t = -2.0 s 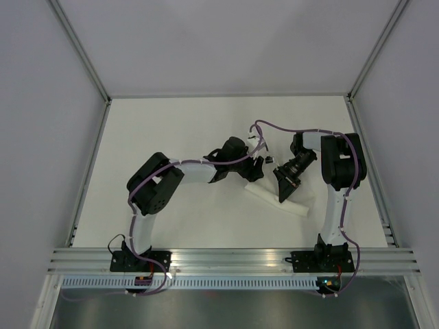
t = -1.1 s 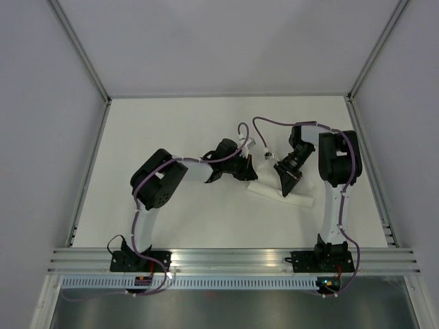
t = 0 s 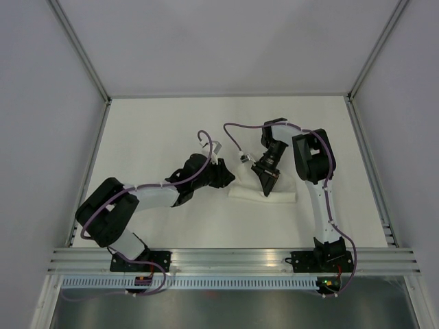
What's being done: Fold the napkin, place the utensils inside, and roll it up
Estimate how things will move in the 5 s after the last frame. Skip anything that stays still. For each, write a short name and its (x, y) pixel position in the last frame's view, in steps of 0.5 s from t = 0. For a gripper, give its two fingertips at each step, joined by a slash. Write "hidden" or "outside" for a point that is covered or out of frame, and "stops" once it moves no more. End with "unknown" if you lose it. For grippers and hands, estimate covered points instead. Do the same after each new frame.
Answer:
white cloth napkin: (262, 187) (263, 187) (264, 186) (266, 183) stops
robot's left gripper: (230, 176)/(235, 177) (246, 189)/(250, 190) (252, 186)/(254, 187) (254, 185)/(255, 185) (255, 185)/(256, 185) (256, 185)/(256, 185) (257, 185)/(258, 185) (258, 185)/(259, 185) (253, 188)/(254, 188) (245, 189)/(251, 190) (267, 188)/(275, 202)
robot's right gripper: (266, 195)/(266, 195) (265, 196)/(266, 195) (266, 195)/(267, 195) (264, 184)/(266, 181) (279, 171)/(282, 168) (285, 186)/(287, 182) (289, 190)/(291, 185) (292, 189)/(292, 189) (293, 192)/(293, 192) stops

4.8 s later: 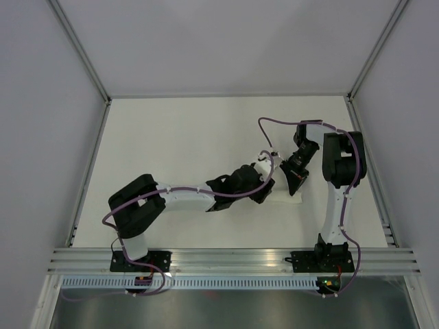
white cloth napkin: (268, 182) (268, 182) (268, 182) (269, 182) (270, 185) (270, 194) (265, 207) (264, 205) stops
robot's left gripper: (262, 182)/(271, 191) (267, 189)/(273, 207) (272, 189)/(276, 206) (276, 193)/(277, 202) (278, 194)/(279, 198) (282, 211)/(282, 213) (272, 213)/(273, 214) (269, 210)/(271, 210) (270, 209)/(271, 209) stops
robot's right gripper: (291, 194)/(291, 194) (291, 194)/(291, 194) (291, 194)/(291, 194) (291, 194)/(291, 194) (291, 194)/(293, 193) (296, 166)/(300, 164) (307, 150)/(313, 145) (288, 190)/(289, 181) (282, 211)/(282, 205) (281, 209)/(281, 206) (280, 208)/(280, 206)

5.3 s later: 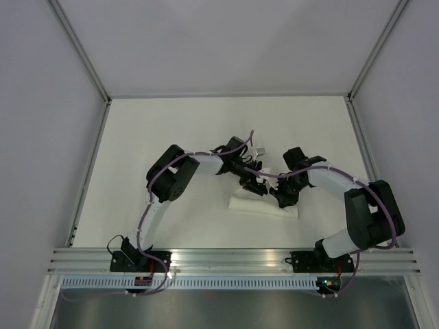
robot's left gripper: (263, 194)/(267, 193) (236, 161)/(239, 160) (232, 176)/(236, 178) (256, 194)/(262, 203) (259, 205)/(264, 218) (263, 200)/(267, 213) (258, 196)/(263, 207) (262, 200)/(264, 204) (262, 204)/(263, 205) (261, 208)/(263, 209) (260, 209)/(262, 209)
robot's right gripper: (280, 206)/(280, 205) (280, 204)/(280, 202) (275, 189)/(276, 187) (276, 180)/(278, 176) (285, 170)/(287, 167) (287, 171)/(289, 168) (289, 171)/(291, 167) (288, 177)/(290, 173) (285, 188)/(287, 183) (276, 213)/(276, 204) (267, 216)/(267, 205)

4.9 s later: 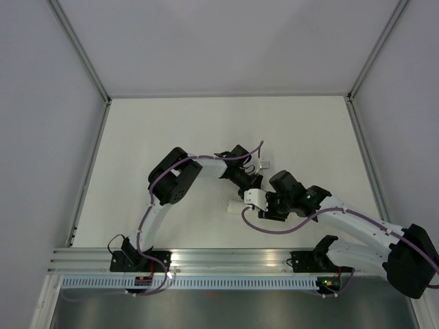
robot's left gripper: (260, 209)/(262, 209) (260, 210)/(262, 210) (259, 210)/(261, 210) (256, 204)/(259, 203) (240, 169)/(243, 169) (208, 155)/(214, 157) (242, 179)/(252, 193) (258, 192)/(263, 210) (261, 198)/(263, 216) (259, 197)/(261, 213) (260, 206)/(261, 209)
robot's right gripper: (268, 216)/(268, 205) (265, 220)/(265, 209) (264, 216)/(264, 210) (264, 213)/(264, 210) (265, 213)/(264, 211) (265, 211)/(265, 209) (265, 210)/(264, 209) (265, 210)/(265, 209) (265, 210)/(265, 209) (266, 210)/(266, 209) (265, 206)/(265, 205)

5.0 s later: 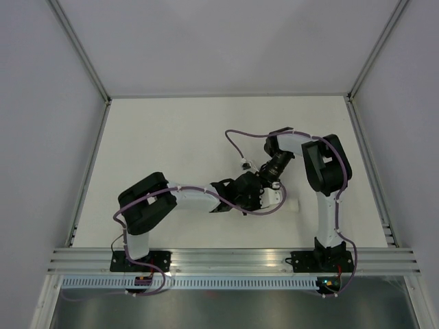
robot's left gripper: (260, 205)/(260, 208) (263, 209)/(263, 212) (263, 209)/(263, 212) (261, 208)/(262, 211) (260, 208)/(262, 211) (260, 208)/(262, 211) (257, 203)/(259, 206) (249, 188)/(253, 191) (230, 161)/(236, 165) (215, 148)/(223, 152) (217, 164)/(228, 172)
robot's right gripper: (265, 205)/(265, 203) (272, 170)/(275, 167) (302, 150)/(307, 146) (293, 179)/(296, 169) (275, 212)/(275, 201) (271, 208)/(271, 204) (271, 207)/(271, 203) (270, 205)/(270, 202) (269, 205)/(269, 202) stops

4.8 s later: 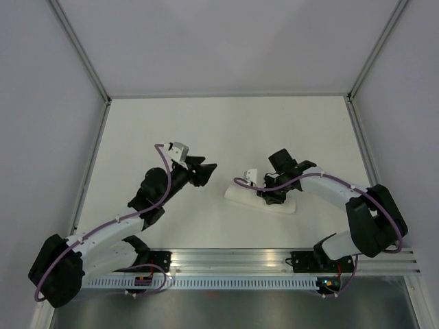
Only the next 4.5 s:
robot's left gripper: (206, 157)/(216, 163) (238, 178)/(248, 192) (257, 187)/(262, 204) (264, 195)/(267, 214) (266, 194)/(268, 213) (267, 193)/(268, 207) (271, 198)/(271, 207) (270, 201)/(271, 208) (267, 204)/(268, 208) (264, 208)/(267, 211)
robot's right gripper: (267, 202)/(268, 199) (268, 202)/(268, 199) (270, 201)/(271, 199) (272, 197)/(272, 195) (272, 198)/(273, 196) (275, 191)/(275, 189) (286, 173)/(287, 172) (304, 164)/(305, 163) (304, 174)/(306, 169) (281, 206)/(280, 197)

